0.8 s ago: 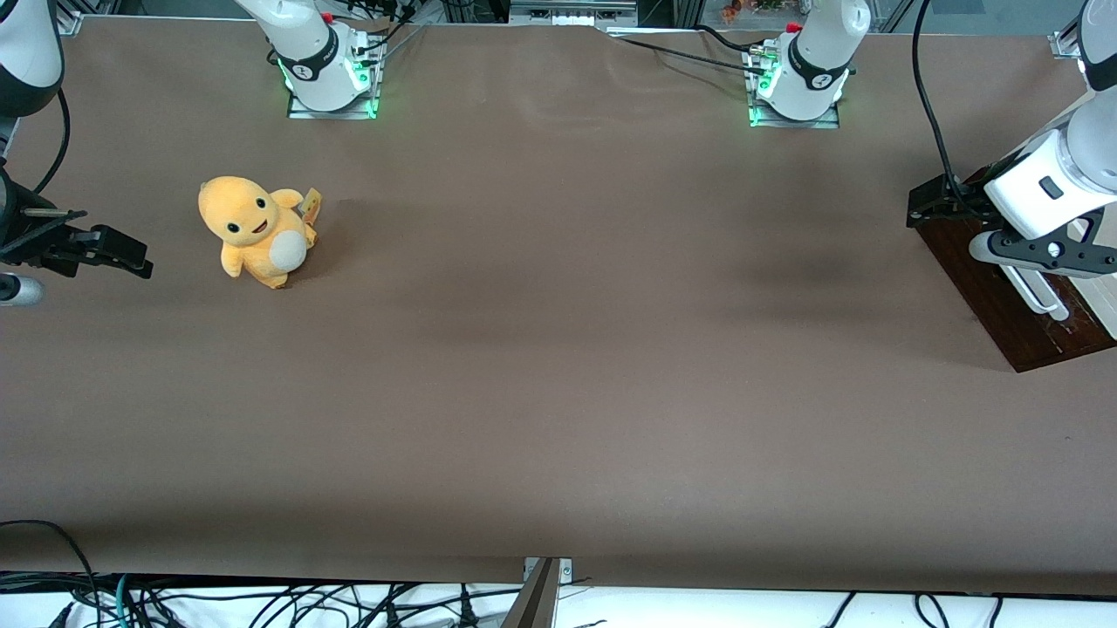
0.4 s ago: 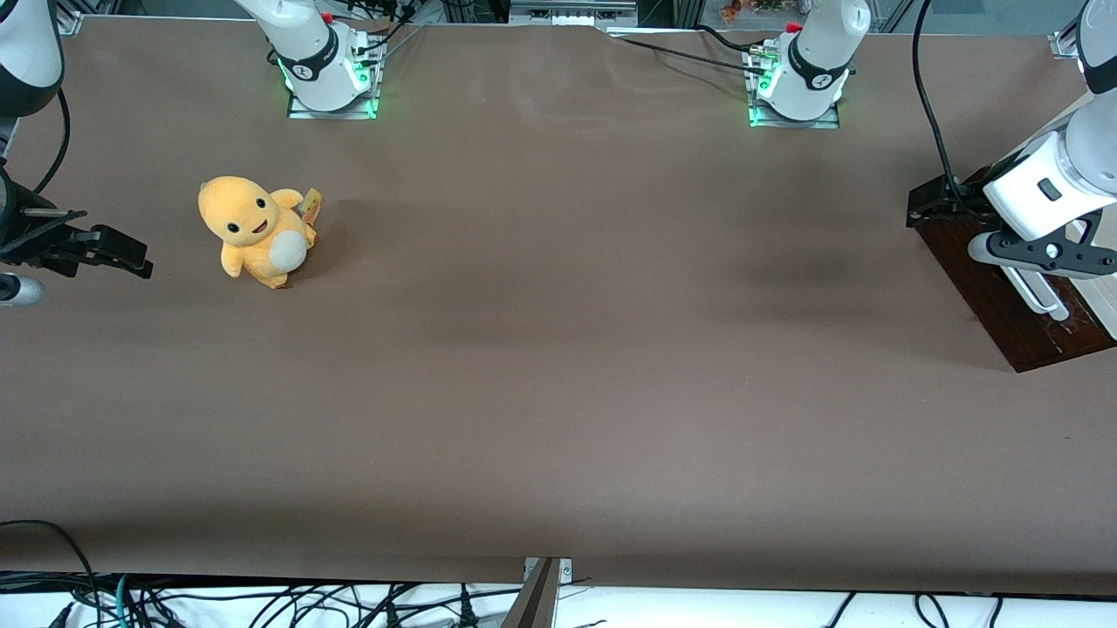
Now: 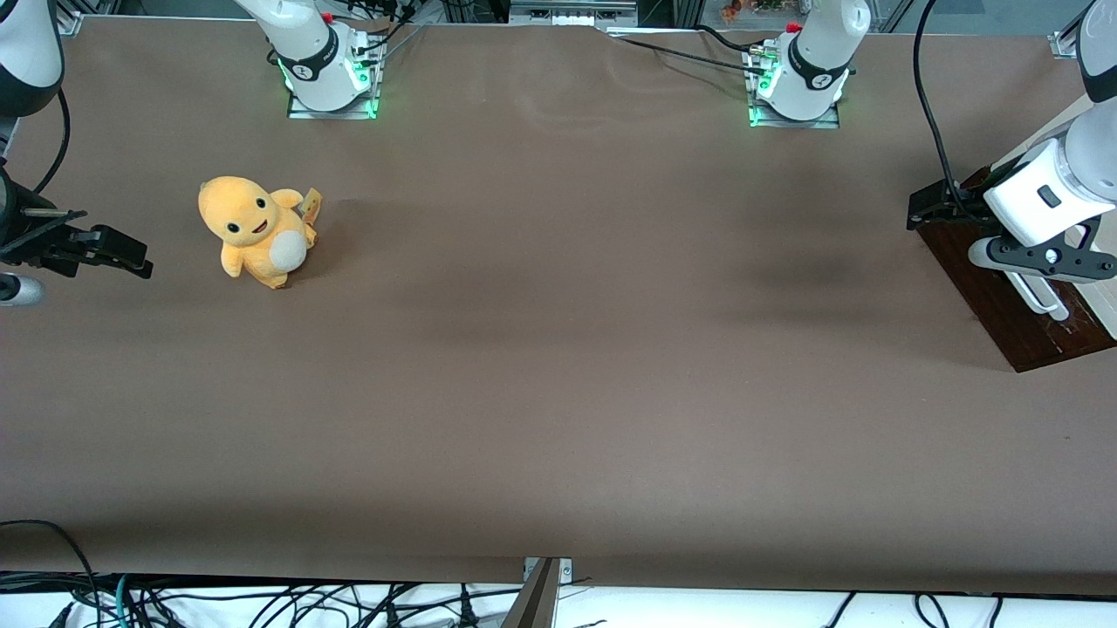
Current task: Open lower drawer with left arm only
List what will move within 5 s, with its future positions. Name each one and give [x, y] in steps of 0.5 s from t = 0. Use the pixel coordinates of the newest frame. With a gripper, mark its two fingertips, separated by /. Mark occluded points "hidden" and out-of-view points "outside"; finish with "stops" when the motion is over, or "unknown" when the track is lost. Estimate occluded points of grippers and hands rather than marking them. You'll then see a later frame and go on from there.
gripper: [911, 223]/[978, 235] [912, 224]/[979, 235] [912, 224]/[979, 235] [912, 224]/[979, 235] [910, 225]/[976, 236] [901, 234]/[966, 238] [890, 254]/[953, 252] [904, 274]/[966, 266] [939, 280]/[997, 274] [969, 282]/[1019, 280] [996, 282]/[1040, 282]

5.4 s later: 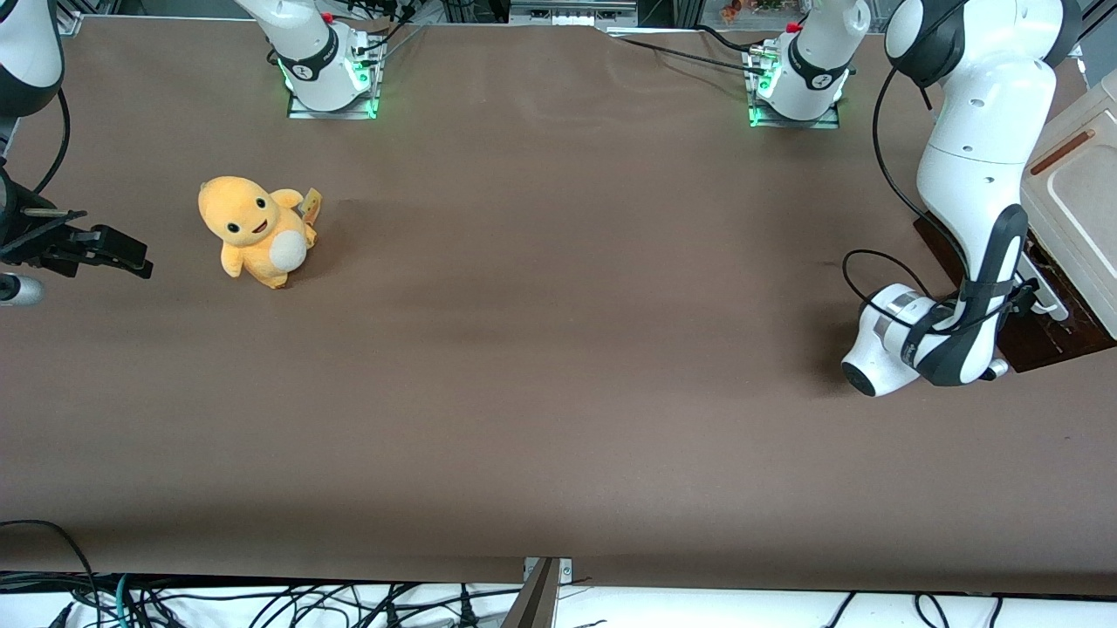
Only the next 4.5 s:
dark wooden drawer with white handle: [1059, 263] [1059, 263] [1044, 267] [1026, 271] [1020, 273] stops
gripper: [1010, 282]/[1036, 281] [1020, 282]/[1034, 281] [1000, 288]/[1014, 288] [978, 295]/[991, 294] [968, 295]/[981, 295] [965, 296]/[978, 296] [926, 296]/[964, 294] [866, 312]/[922, 300] [842, 337]/[897, 318] [882, 318]/[941, 315]

